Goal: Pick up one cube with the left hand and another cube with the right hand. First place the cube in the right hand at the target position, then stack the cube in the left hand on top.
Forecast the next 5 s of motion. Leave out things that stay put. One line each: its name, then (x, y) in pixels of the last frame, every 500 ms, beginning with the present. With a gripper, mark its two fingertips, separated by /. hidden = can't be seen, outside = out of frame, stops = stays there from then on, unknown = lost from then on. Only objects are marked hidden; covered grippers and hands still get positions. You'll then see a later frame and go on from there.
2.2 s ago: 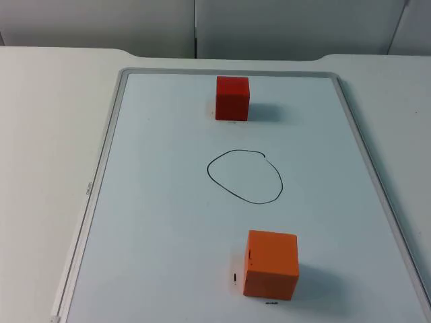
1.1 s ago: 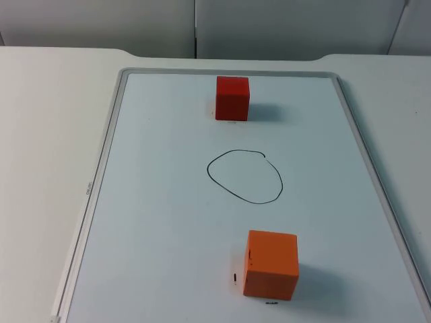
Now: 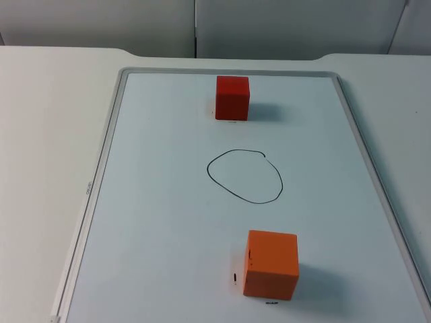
red cube: (232, 98) (232, 98) (232, 98) (232, 98) (231, 75) (229, 18) hidden hidden hidden (15, 160) (8, 154)
left gripper: outside outside (194, 77)/(262, 77) (205, 97)/(265, 96) (210, 69)/(260, 70) (206, 2)/(255, 9) outside outside outside (14, 134)/(39, 154) (6, 128)/(29, 147)

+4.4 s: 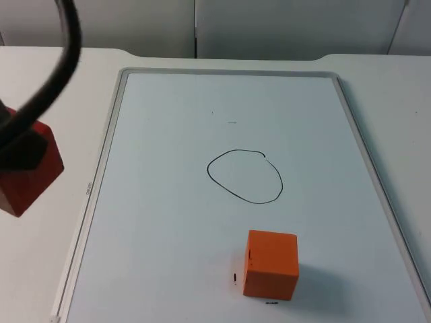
red cube: (16, 161) (9, 155) (5, 152) stops
orange cube: (271, 265) (271, 265) (271, 265) (271, 265) (271, 265) (271, 265) (271, 265) (271, 266) (269, 259) (279, 179) (304, 118)
left gripper: (15, 135)/(41, 155) (7, 129)/(31, 149) (3, 125)/(25, 145) stops
right gripper: outside outside outside outside (315, 120)/(356, 52) (300, 183)/(330, 108) (277, 286)/(287, 201) (273, 306)/(278, 236) (271, 288)/(278, 233) (279, 209)/(289, 157) (298, 146)/(304, 96)

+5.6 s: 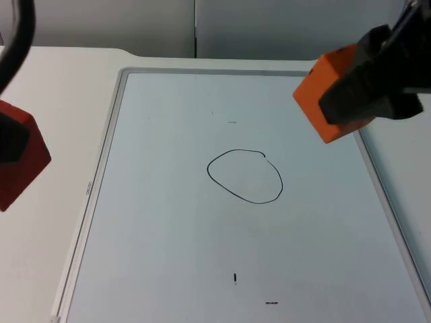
red cube: (3, 155) (3, 155) (3, 155) (3, 155) (3, 155) (3, 155) (3, 155) (3, 155) (6, 144) (11, 125) (117, 66)
orange cube: (339, 93) (297, 116) (266, 138) (266, 148) (254, 163) stops
left gripper: (1, 128)/(24, 147) (1, 128)/(24, 147) (1, 128)/(24, 147) (1, 128)/(24, 147) (1, 128)/(24, 147) (1, 128)/(24, 147) (1, 128)/(24, 147) (1, 128)/(24, 147) (4, 118)/(28, 137) (8, 101)/(33, 120) (102, 46)/(145, 64)
right gripper: (325, 113)/(320, 69) (284, 133)/(298, 98) (253, 152)/(283, 123) (252, 162)/(282, 133) (240, 177)/(270, 148) (234, 182)/(273, 149) (229, 183)/(279, 146) (215, 31)/(268, 0) outside outside outside

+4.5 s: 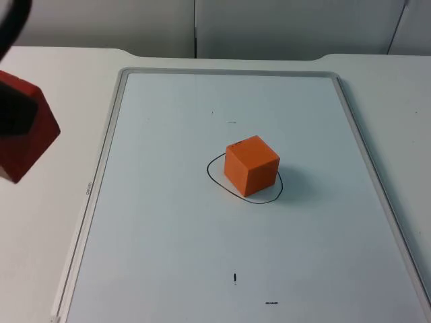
red cube: (11, 125) (117, 66) (204, 60) (243, 113) (253, 125) (257, 123) (256, 132) (255, 138) stops
left gripper: (8, 101)/(33, 120) (102, 46)/(145, 64) (185, 43)/(233, 59) (230, 96)/(267, 113) (238, 110)/(275, 126) (242, 108)/(279, 125) (241, 117)/(277, 134) (240, 122)/(277, 140) (241, 89)/(289, 112) (244, 40)/(305, 70) outside

